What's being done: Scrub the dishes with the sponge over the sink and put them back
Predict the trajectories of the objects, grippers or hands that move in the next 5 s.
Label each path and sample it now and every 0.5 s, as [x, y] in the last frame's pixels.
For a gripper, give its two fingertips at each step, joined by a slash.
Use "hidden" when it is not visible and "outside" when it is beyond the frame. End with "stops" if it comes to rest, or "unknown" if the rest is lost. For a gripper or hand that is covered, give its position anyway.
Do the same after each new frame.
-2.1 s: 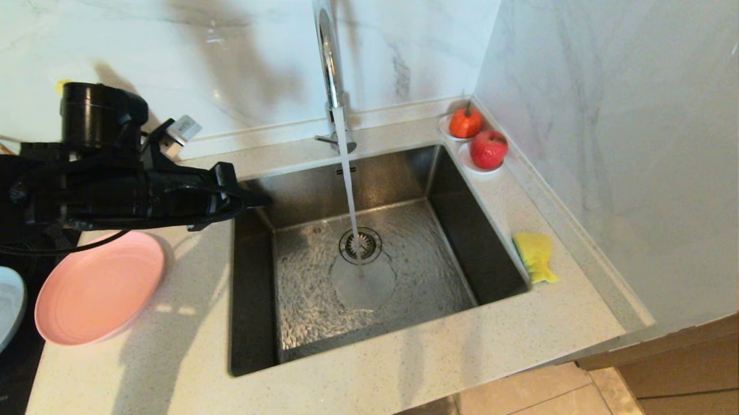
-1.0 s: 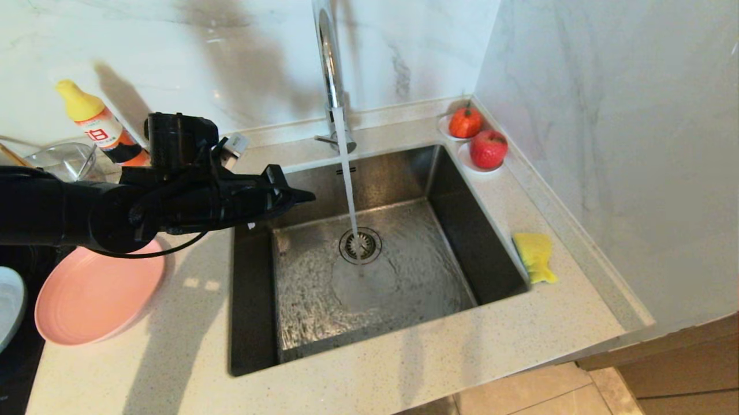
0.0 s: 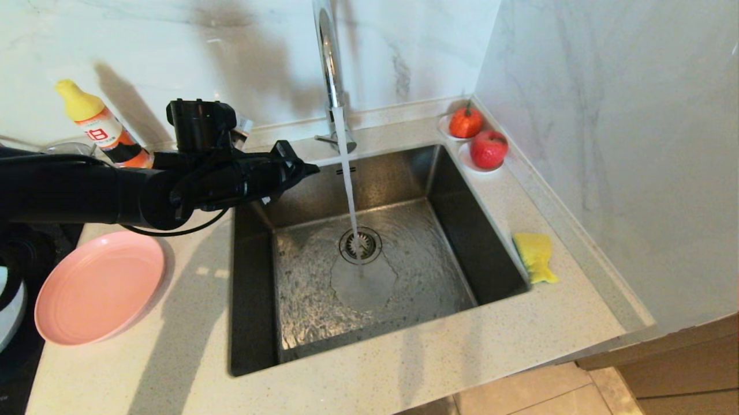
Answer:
robot's left gripper: [315, 169]/[316, 168] [318, 158]/[319, 157] [319, 151]/[320, 151] [321, 144]/[321, 144] [322, 141]/[323, 140] [320, 135]/[320, 134] [309, 136]/[309, 135] [301, 144]/[301, 144] [232, 148]/[232, 148] [39, 215]/[40, 214] outside

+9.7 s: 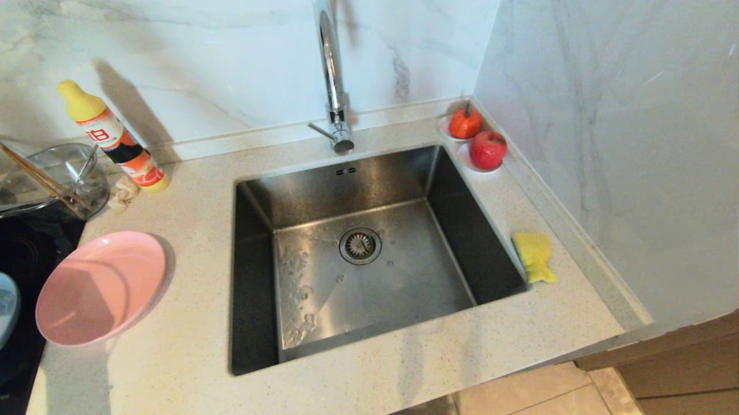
blue plate: [0, 323] [0, 323] [0, 323] [0, 323] [0, 323] [0, 320] [0, 301] [0, 288] [0, 266] [2, 258] [14, 280]

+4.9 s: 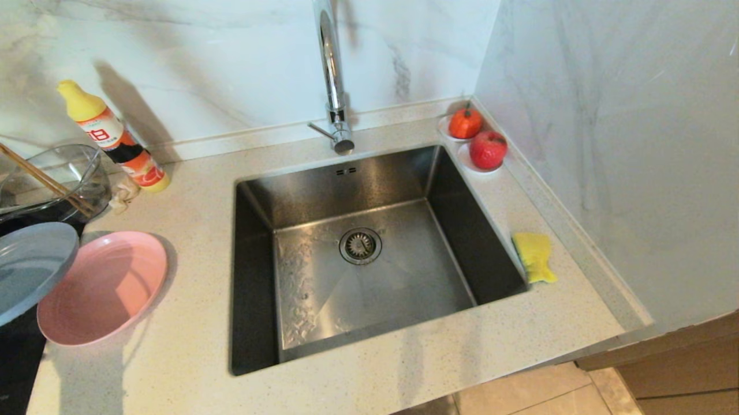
blue plate: [8, 278] [53, 289] [74, 269] [89, 265] [101, 261] [99, 258] [98, 269] [98, 280] [97, 289] stops
robot's left gripper: outside outside [15, 294]/[15, 293] [31, 282]/[32, 281] [49, 278]/[50, 277] [46, 275]/[46, 275] [51, 292]/[51, 291] [44, 300]/[44, 300] [41, 318]/[41, 317] [30, 320]/[46, 307] [10, 313]/[44, 284]

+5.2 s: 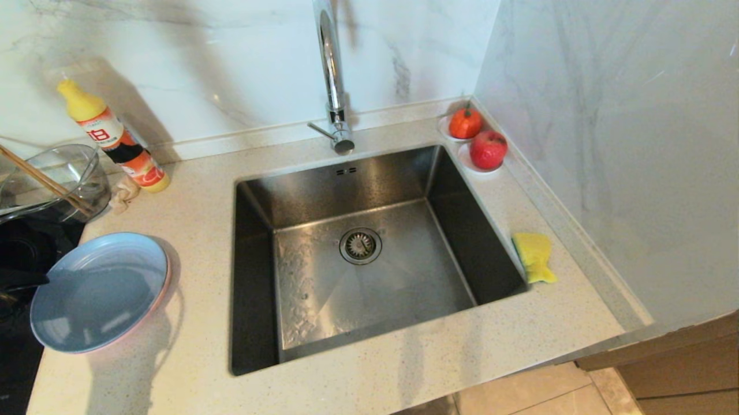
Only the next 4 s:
robot's left gripper: [4, 309]/[42, 276] [47, 261]/[57, 255] [90, 214]/[91, 214] [76, 231]/[77, 231] [50, 346]/[51, 346] [35, 403]/[36, 404] outside outside outside

